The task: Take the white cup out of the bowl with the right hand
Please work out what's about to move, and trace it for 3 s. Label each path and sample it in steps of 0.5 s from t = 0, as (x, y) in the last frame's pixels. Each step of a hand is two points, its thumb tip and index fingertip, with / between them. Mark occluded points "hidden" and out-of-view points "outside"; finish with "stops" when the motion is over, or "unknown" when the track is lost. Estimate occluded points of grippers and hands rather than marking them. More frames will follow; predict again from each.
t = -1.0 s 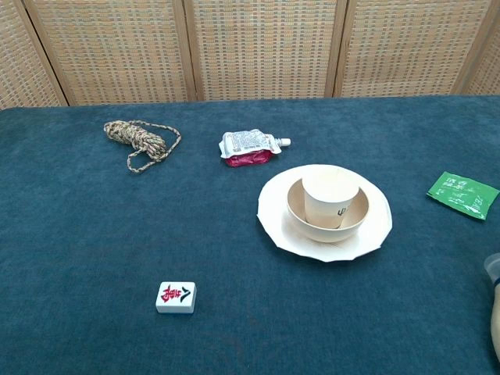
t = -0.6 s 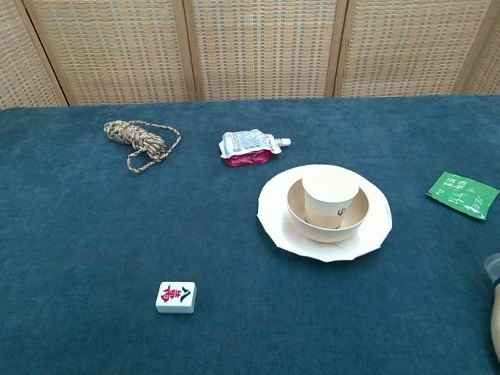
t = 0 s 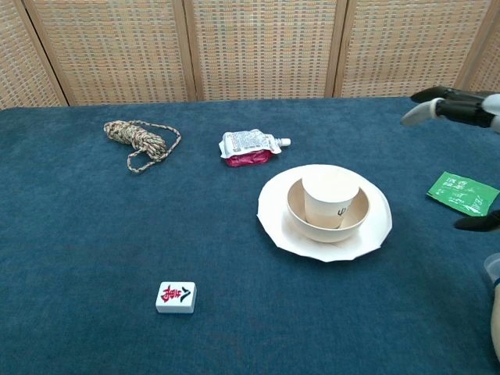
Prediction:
white paper cup: (329, 200) (329, 200) (328, 200) (326, 189) (337, 147) (415, 146) (429, 167)
right robot hand: (455, 224)/(402, 122) (367, 215)/(329, 141) (335, 211)/(306, 156) (331, 194)/(312, 157) (344, 151)/(325, 113) (421, 149)/(407, 114) (439, 179)/(422, 132)

